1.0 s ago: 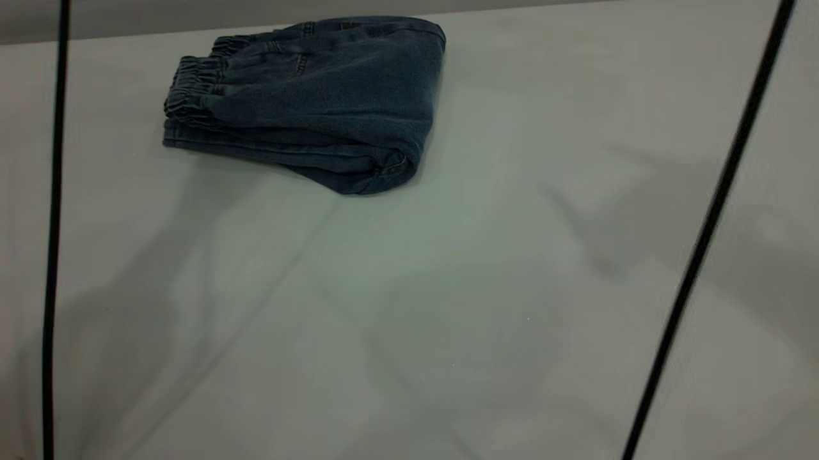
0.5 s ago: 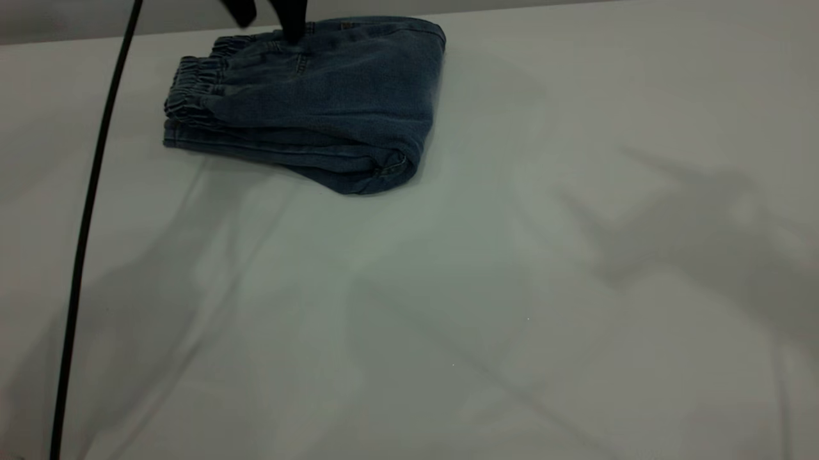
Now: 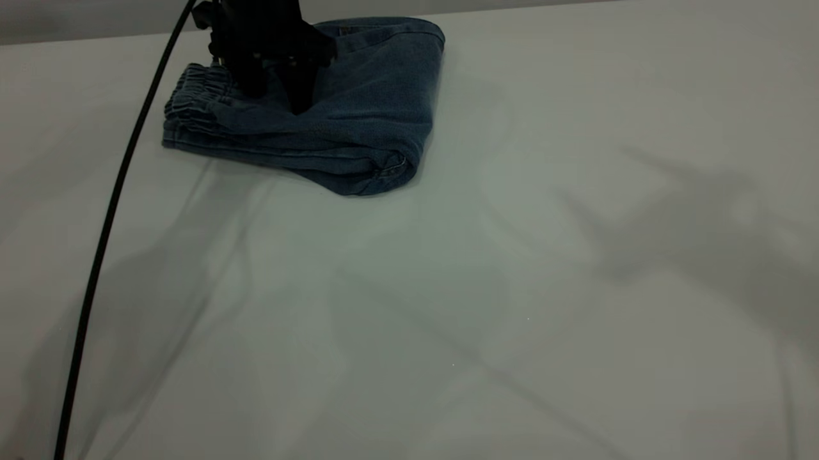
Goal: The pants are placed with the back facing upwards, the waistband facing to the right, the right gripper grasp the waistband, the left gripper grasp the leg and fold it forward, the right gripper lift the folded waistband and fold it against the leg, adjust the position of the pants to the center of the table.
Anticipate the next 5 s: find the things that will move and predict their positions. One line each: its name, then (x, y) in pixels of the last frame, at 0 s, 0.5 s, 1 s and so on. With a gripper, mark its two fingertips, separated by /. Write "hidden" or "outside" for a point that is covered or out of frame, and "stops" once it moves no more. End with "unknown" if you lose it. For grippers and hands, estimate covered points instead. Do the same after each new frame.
folded blue denim pants: (317, 103) (351, 113) (386, 123) (440, 141) (485, 155) stops
left gripper: (253, 96)/(299, 112) (289, 110)/(338, 125) (324, 124)/(376, 137) (376, 134)/(430, 145) (421, 125)/(477, 133) (414, 108)/(447, 136) (417, 136)/(441, 166) (409, 141)/(450, 169) (402, 147)/(449, 167) outside outside

